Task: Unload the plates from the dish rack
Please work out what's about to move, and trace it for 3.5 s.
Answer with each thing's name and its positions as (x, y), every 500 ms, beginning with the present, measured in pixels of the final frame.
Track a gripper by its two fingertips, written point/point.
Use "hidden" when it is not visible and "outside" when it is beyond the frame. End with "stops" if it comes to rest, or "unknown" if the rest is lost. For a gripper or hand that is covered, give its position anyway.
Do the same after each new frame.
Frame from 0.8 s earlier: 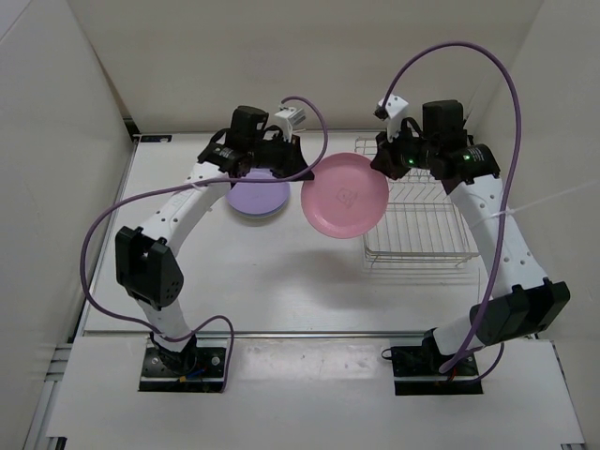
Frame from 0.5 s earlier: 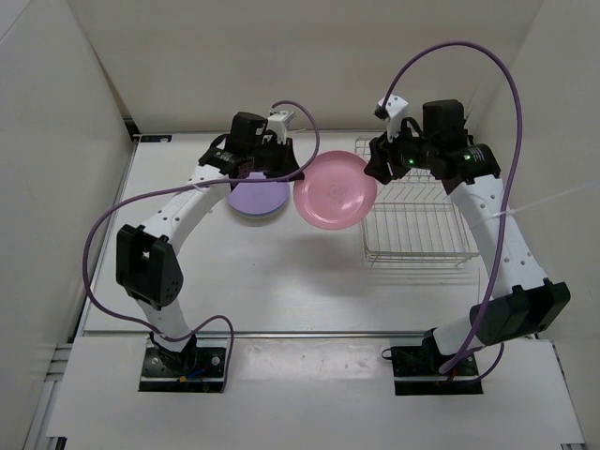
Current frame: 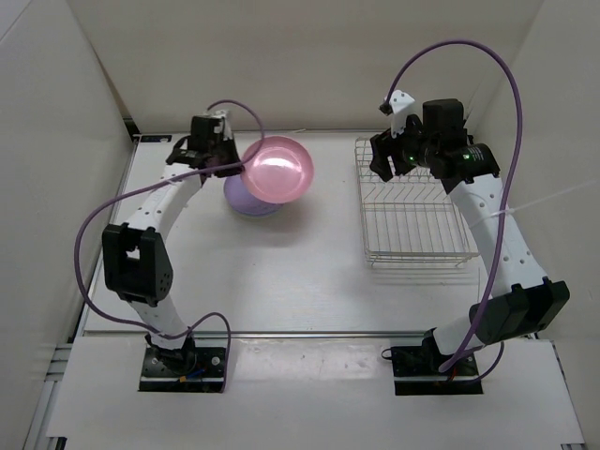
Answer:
pink plate: (277, 170) (250, 172) (251, 175) (255, 183) stops
robot's left gripper: (244, 169)/(244, 169) (218, 179)/(218, 179) (222, 184)/(222, 183) (226, 190)/(226, 190) (226, 191)/(231, 188) (224, 197)/(236, 190) (204, 184)/(228, 174) (137, 203)/(166, 193)
robot's right gripper: (371, 166)/(391, 153) (372, 165)/(393, 151) (373, 165)/(393, 152) (374, 165)/(393, 152) (374, 164)/(394, 152) (374, 165)/(393, 152) (384, 169)/(414, 156) (451, 174)/(486, 177)

